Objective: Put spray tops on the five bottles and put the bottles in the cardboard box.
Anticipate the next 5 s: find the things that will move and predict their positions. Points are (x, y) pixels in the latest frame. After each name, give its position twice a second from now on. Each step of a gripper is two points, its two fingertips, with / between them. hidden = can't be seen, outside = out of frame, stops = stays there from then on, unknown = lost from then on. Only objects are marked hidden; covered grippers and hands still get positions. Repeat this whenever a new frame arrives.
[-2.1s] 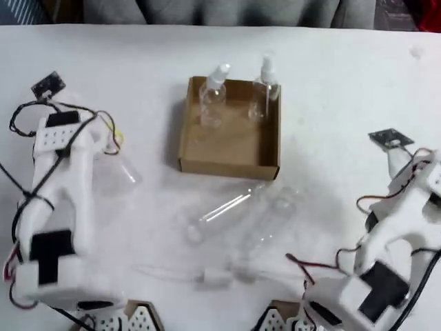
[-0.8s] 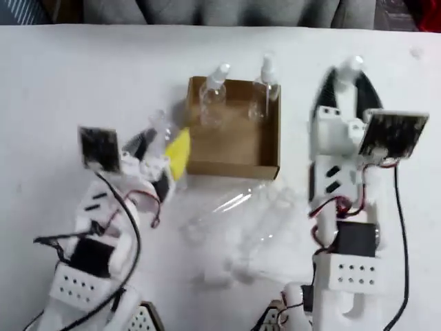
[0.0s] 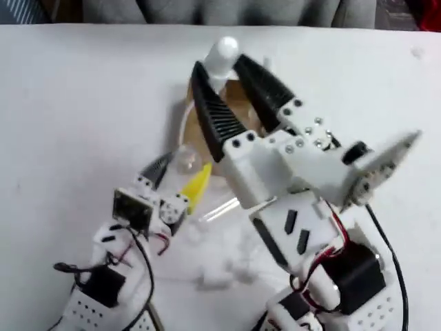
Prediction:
clear plastic bottle: (182, 177) (182, 177) (182, 177) (182, 177) (182, 177) (181, 177) (181, 177) (181, 177) (180, 176) (176, 172) (172, 165)
white spray top: (218, 67) (215, 76) (212, 85) (194, 114) (193, 136) (193, 145) (191, 146) (188, 145) (184, 142) (176, 137) (166, 128)
left gripper: (174, 152)/(211, 163) (174, 152)/(211, 164) (175, 152)/(212, 165) (175, 152)/(212, 165) (175, 153)/(212, 165) (174, 153)/(212, 165) (175, 153)/(211, 165) (174, 153)/(211, 165) (173, 152)/(210, 164) (167, 147)/(204, 158) (159, 142)/(197, 146)
right gripper: (198, 61)/(239, 55) (196, 70)/(232, 65) (195, 80)/(225, 74) (178, 114)/(205, 106) (178, 135)/(205, 125) (186, 131)/(215, 116) (218, 105)/(227, 104) (205, 129)/(212, 128) (206, 139)/(214, 137) (219, 167)/(226, 165) (209, 195)/(217, 192)

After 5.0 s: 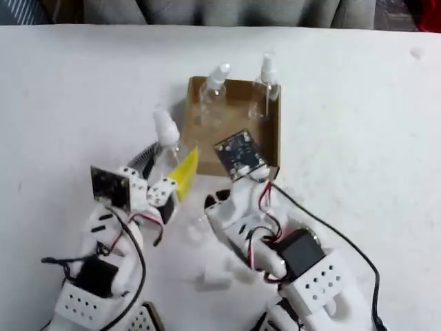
clear plastic bottle: (172, 165) (167, 149) (163, 147) (164, 153) (165, 159) (165, 160) (165, 159) (164, 159) (167, 154) (178, 133) (190, 124)
white spray top: (166, 128) (152, 105) (147, 102) (149, 108) (151, 115) (150, 120) (147, 125) (145, 130) (150, 128) (163, 97) (177, 93)
left gripper: (159, 142)/(197, 146) (151, 126)/(185, 123) (147, 125)/(181, 121) (149, 131)/(184, 129) (151, 137)/(187, 136) (150, 138)/(187, 137) (149, 139)/(186, 136) (147, 139)/(186, 135) (146, 135)/(189, 131) (159, 109)/(199, 110) (173, 101)/(209, 100)
right gripper: (209, 195)/(217, 192) (188, 208)/(195, 204) (157, 216)/(163, 211) (160, 210)/(167, 203) (162, 204)/(172, 194) (165, 199)/(175, 189) (168, 194)/(177, 184) (172, 189)/(179, 180) (201, 176)/(205, 174) (267, 153)/(277, 148) (285, 144)/(291, 145)

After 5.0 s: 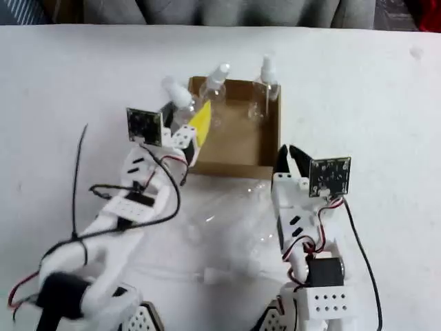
clear plastic bottle: (190, 124) (195, 125) (197, 126) (198, 127) (198, 127) (201, 128) (205, 130) stops
white spray top: (177, 93) (186, 93) (189, 93) (189, 93) (191, 93) (196, 95) (204, 98) (210, 103) (205, 102) (204, 106) (203, 106)
left gripper: (173, 101)/(209, 100) (180, 104)/(215, 103) (183, 106)/(217, 106) (183, 107)/(217, 106) (184, 107)/(219, 107) (187, 107)/(225, 110) (193, 111)/(231, 119) (197, 119)/(234, 129) (195, 122)/(233, 133) (192, 124)/(231, 135) (187, 122)/(226, 133)

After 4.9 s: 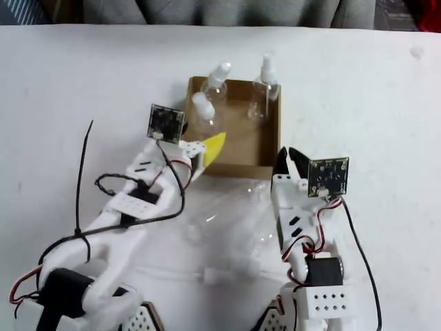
left gripper: (187, 122)/(226, 132) (185, 123)/(224, 134) (173, 146)/(214, 157) (185, 166)/(217, 180) (198, 187)/(221, 202) (210, 207)/(225, 225) (218, 205)/(236, 223) (217, 197)/(235, 219) (219, 196)/(236, 221) (235, 187)/(253, 214) (239, 188)/(256, 212)
right gripper: (284, 146)/(290, 147) (284, 146)/(290, 147) (287, 146)/(293, 147) (332, 178)/(338, 180) (377, 210)/(382, 214) (422, 241)/(427, 247) (429, 247)/(433, 253) outside outside outside outside

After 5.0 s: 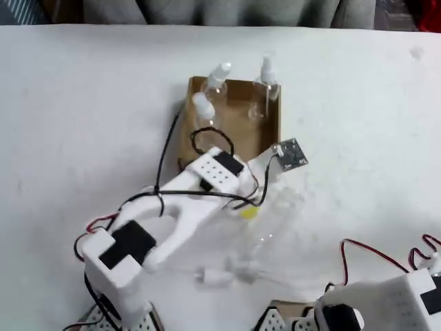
clear plastic bottle: (225, 211) (189, 217) (161, 217) (145, 210) (128, 203) (122, 199) (120, 197) (120, 195) (120, 187) (114, 184) (105, 187)
left gripper: (239, 188)/(256, 212) (206, 188)/(222, 208) (177, 186)/(195, 203) (155, 181)/(175, 196) (133, 177)/(155, 189) (125, 173)/(148, 185) (125, 174)/(147, 187) (122, 174)/(144, 185) (116, 170)/(140, 176) (107, 170)/(131, 172) (97, 172)/(122, 173)
right gripper: outside outside outside outside outside outside outside outside (424, 219)/(433, 214) (366, 208)/(374, 201) (274, 226)/(277, 218)

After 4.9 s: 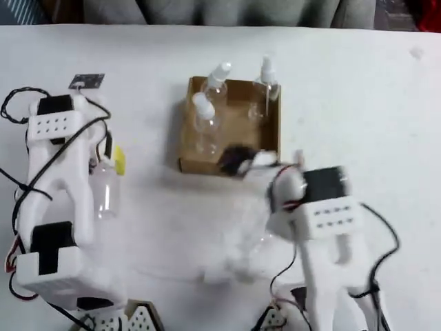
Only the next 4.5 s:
clear plastic bottle: (105, 187) (104, 185) (103, 184) (104, 187) (108, 198) (112, 208) (111, 207) (110, 203) (113, 203) (113, 204)
white spray top: (212, 277) (212, 277) (212, 277) (212, 281) (212, 292) (212, 303) stops
left gripper: (97, 172)/(123, 174) (96, 171)/(121, 172) (95, 170)/(120, 171) (95, 173)/(120, 174) (98, 182)/(123, 183) (100, 191)/(126, 193) (99, 190)/(125, 191) (98, 187)/(123, 188) (101, 187)/(127, 188) (102, 188)/(128, 189)
right gripper: (283, 215)/(287, 207) (238, 272)/(238, 261) (235, 275)/(235, 259) (233, 278)/(233, 257) (233, 280)/(234, 255) (233, 282)/(234, 253) (234, 281)/(235, 252) (236, 279)/(237, 251) stops

